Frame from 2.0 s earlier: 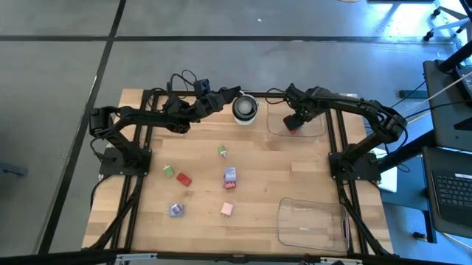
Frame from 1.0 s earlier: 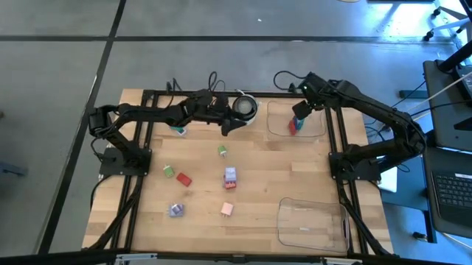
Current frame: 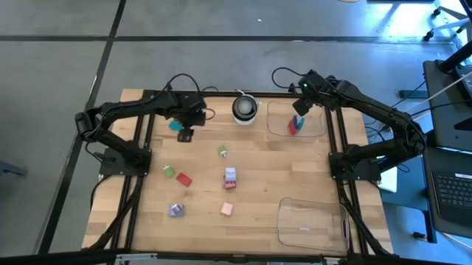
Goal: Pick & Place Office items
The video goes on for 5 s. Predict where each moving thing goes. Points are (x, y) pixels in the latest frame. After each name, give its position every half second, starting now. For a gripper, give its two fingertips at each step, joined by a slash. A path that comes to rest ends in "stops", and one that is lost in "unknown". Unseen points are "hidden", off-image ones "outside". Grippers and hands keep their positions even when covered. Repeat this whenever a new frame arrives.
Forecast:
teal eraser: (176, 127) (176, 127) (176, 127) (176, 127) (174, 128) (171, 130) (168, 132) stops
robot's left gripper: (194, 121)/(193, 132) (181, 121)/(178, 132) (182, 121)/(179, 131) (182, 122)/(179, 132) (183, 123)/(180, 133) (182, 125)/(179, 135) (180, 124)/(178, 132) (179, 122)/(178, 130) (173, 127)/(173, 136) (168, 127)/(167, 137) (171, 124)/(170, 134)

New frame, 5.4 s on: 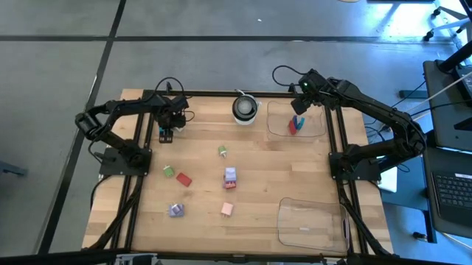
teal eraser: (166, 134) (166, 133) (166, 132) (167, 130) (204, 108) (218, 88) (232, 93) (246, 97) (250, 98) stops
robot's left gripper: (168, 125)/(168, 135) (168, 123)/(168, 133) (169, 123)/(170, 132) (170, 125)/(171, 131) (205, 105)/(208, 111) (216, 79)/(219, 87) (231, 87)/(233, 95) (244, 89)/(247, 97) (249, 90)/(251, 98) stops
robot's right gripper: (303, 99)/(313, 93) (303, 99)/(313, 93) (302, 99)/(312, 94) (302, 99)/(312, 94) (301, 98)/(311, 92) (275, 93)/(282, 88) (252, 97)/(255, 84) (250, 108)/(251, 91) (250, 109)/(251, 92) (244, 110)/(245, 98) (243, 109)/(244, 103)

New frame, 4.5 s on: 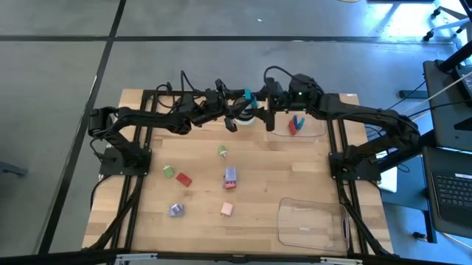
teal eraser: (251, 98) (251, 98) (254, 99) (268, 98) (283, 98) (289, 106) (291, 112) (292, 116) (288, 120) (279, 123) (277, 124)
robot's left gripper: (249, 91)/(252, 100) (250, 93)/(252, 101) (250, 92)/(252, 101) (250, 91)/(253, 102) (248, 93)/(253, 102) (245, 89)/(252, 97) (246, 89)/(252, 97) (245, 91)/(252, 100) (244, 90)/(251, 99) (234, 98)/(243, 104) (195, 116)/(206, 117)
robot's right gripper: (244, 110)/(245, 98) (243, 109)/(244, 103) (243, 110)/(244, 103) (248, 106)/(249, 100) (280, 103)/(284, 98) (290, 117)/(295, 113) (290, 124)/(295, 121) (290, 126)/(295, 124) (291, 128)/(297, 125) stops

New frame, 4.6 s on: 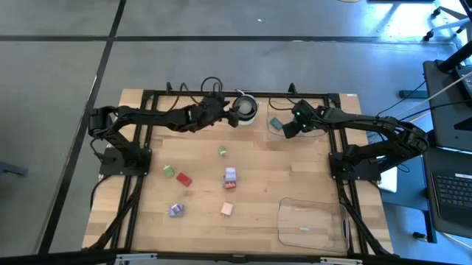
white eraser with dark label: hidden hidden hidden hidden hidden hidden (226, 96) (228, 94) (241, 100) (249, 103) (250, 104)
robot's left gripper: (230, 102)/(239, 107) (190, 119)/(201, 120) (177, 125)/(190, 124) (176, 128)/(188, 126) (179, 127)/(185, 126) (198, 113)/(204, 113) (233, 97)/(236, 102) (226, 93)/(232, 99) (241, 99)/(246, 105) (249, 100)/(253, 106) (251, 101)/(255, 108)
robot's right gripper: (289, 128)/(298, 125) (288, 130)/(297, 126) (288, 130)/(297, 126) (288, 129)/(298, 124) (289, 129)/(298, 124) (287, 125)/(297, 120) (279, 102)/(288, 96) (260, 93)/(265, 87) (249, 98)/(254, 94) (248, 102)/(254, 98) (249, 102)/(254, 98)

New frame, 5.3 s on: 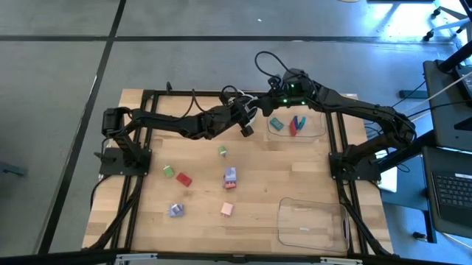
white eraser with dark label: (250, 103) (250, 103) (252, 102) (272, 92) (288, 99) hidden hidden (289, 129) stops
robot's left gripper: (251, 101)/(255, 108) (250, 100)/(255, 107) (249, 99)/(256, 108) (244, 99)/(251, 108) (243, 100)/(251, 108) (242, 101)/(250, 109) (243, 102)/(251, 110) (245, 111)/(253, 119) (223, 127)/(232, 132) (182, 156)/(193, 158) (168, 170)/(180, 170)
robot's right gripper: (250, 102)/(254, 100) (252, 102)/(253, 101) (256, 96)/(258, 95) (274, 84)/(276, 83) (290, 96)/(292, 95) (291, 114)/(293, 113) (292, 119)/(295, 118) (291, 122)/(296, 120) (290, 122)/(298, 119) stops

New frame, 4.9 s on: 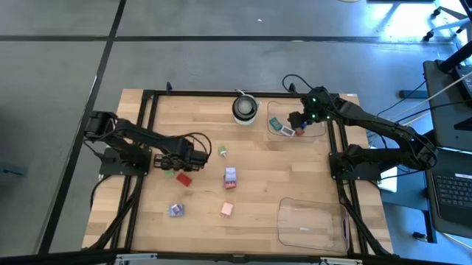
green and white sharpener: (169, 171) hidden hidden hidden hidden (238, 121) (246, 117) (253, 123) (258, 126) (262, 129) (261, 128)
robot's left gripper: (171, 168)/(182, 169) (161, 173)/(172, 170) (164, 173)/(174, 170) (185, 158)/(191, 156) (223, 144)/(228, 146) (242, 114)/(245, 119) (247, 114)/(250, 120) (254, 121)/(255, 129) (263, 127)/(263, 135) stops
robot's right gripper: (288, 120)/(295, 118) (287, 119)/(295, 118) (287, 119)/(295, 118) (287, 119)/(295, 118) (285, 122)/(293, 121) (273, 126)/(277, 121) (266, 129)/(264, 118) (264, 126)/(263, 112) (261, 133)/(258, 119) (260, 136)/(257, 124) (259, 134)/(257, 126)

